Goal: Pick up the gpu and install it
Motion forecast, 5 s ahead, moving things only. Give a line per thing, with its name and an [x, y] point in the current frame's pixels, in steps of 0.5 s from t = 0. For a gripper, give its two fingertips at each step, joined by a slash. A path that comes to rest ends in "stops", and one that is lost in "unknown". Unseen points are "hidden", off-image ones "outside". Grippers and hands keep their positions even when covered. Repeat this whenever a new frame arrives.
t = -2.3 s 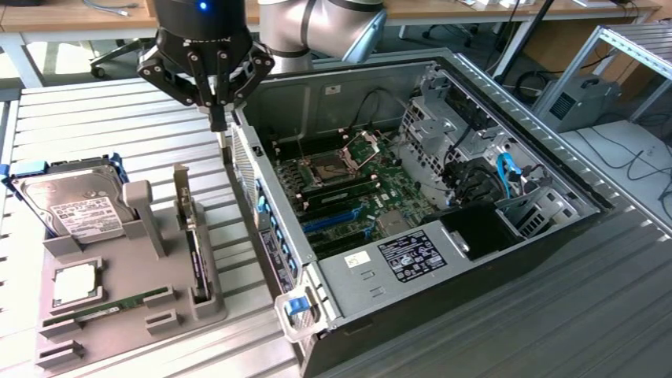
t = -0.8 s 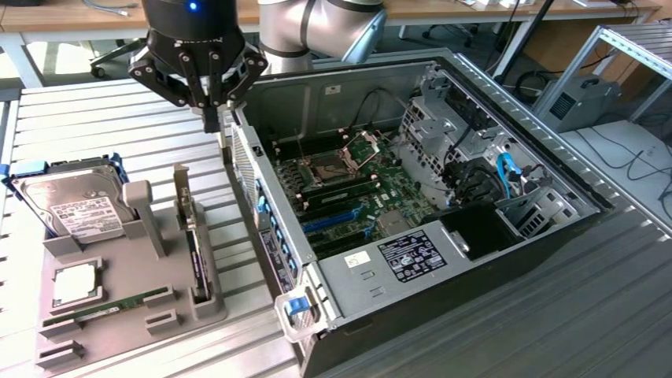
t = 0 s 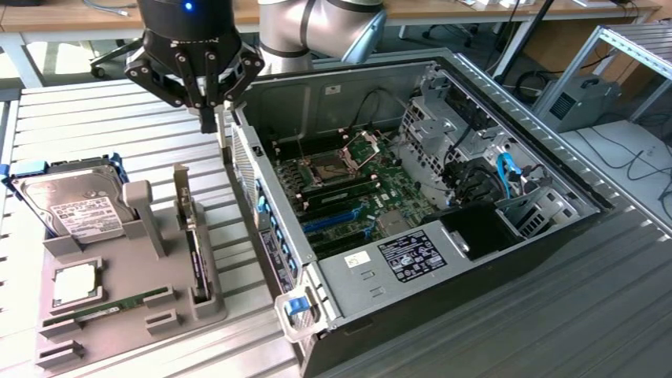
gripper: [211, 128]/[211, 129] [209, 129]/[209, 129] [206, 129]/[206, 129] [204, 130]/[203, 130] [199, 131]/[198, 131] [195, 131]/[194, 131] [190, 132]/[189, 132] [186, 133]/[185, 133] [181, 134]/[181, 134] [160, 139]/[160, 139] [160, 155]/[160, 155]

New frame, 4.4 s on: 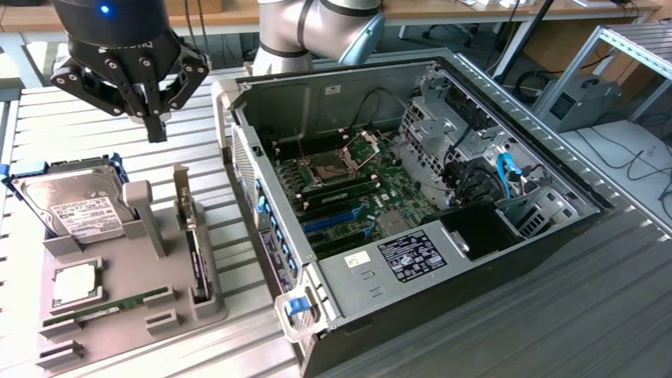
gripper: [160, 137]/[160, 137] [161, 153]/[160, 153] [158, 164]/[157, 164] [158, 166]/[157, 166] [157, 167]/[157, 167] [157, 169]/[157, 169] [157, 171]/[156, 171] [157, 173]/[156, 173] [156, 175]/[156, 175] stops

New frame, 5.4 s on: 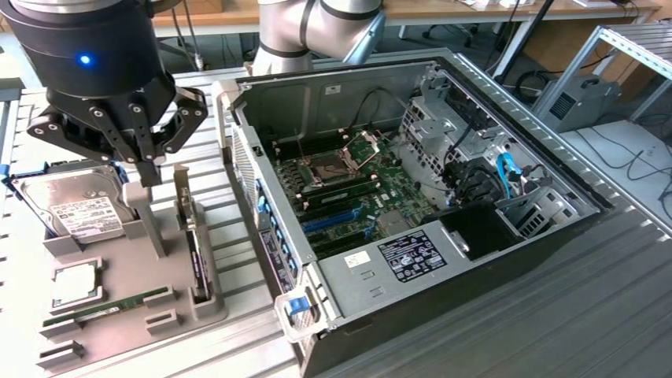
gripper: [155, 181]/[154, 181] [154, 183]/[154, 183] [154, 185]/[154, 185] [154, 187]/[153, 187] [154, 190]/[153, 190] [153, 192]/[152, 192] [153, 194]/[152, 195] [152, 197]/[151, 197] [152, 199]/[151, 199] stops

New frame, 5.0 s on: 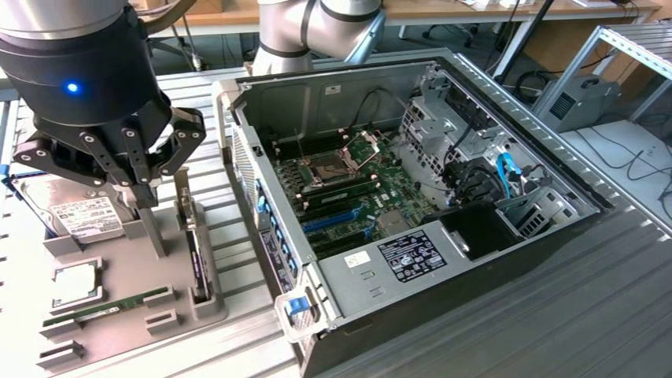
gripper: [151, 203]/[150, 203] [150, 206]/[150, 206] [150, 209]/[149, 210] [150, 214]/[149, 214] [150, 217]/[149, 217] [150, 219]/[149, 219] [150, 219]/[149, 219] [150, 219]/[149, 219] [156, 218]/[143, 221] [168, 215]/[130, 223] [172, 214]/[126, 224]

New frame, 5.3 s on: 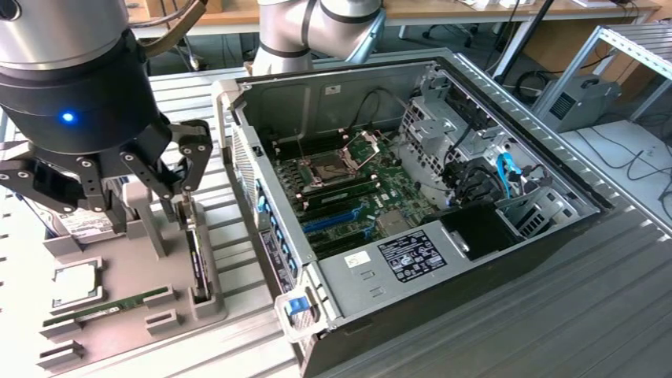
gripper: [173, 216]/[127, 226] [173, 218]/[128, 227] [174, 219]/[129, 229] [174, 220]/[129, 229] [174, 221]/[130, 230] [175, 222]/[130, 231] [175, 223]/[130, 233] [175, 224]/[131, 234] [176, 226]/[131, 236] stops

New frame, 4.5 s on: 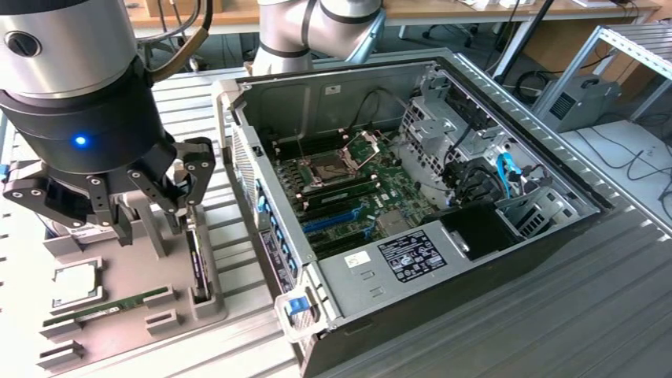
gripper: [177, 228]/[133, 238] [177, 231]/[134, 240] [178, 233]/[135, 242] [178, 233]/[135, 243] [179, 235]/[136, 245] [180, 237]/[137, 247] [180, 238]/[138, 248] [181, 240]/[139, 249] stops

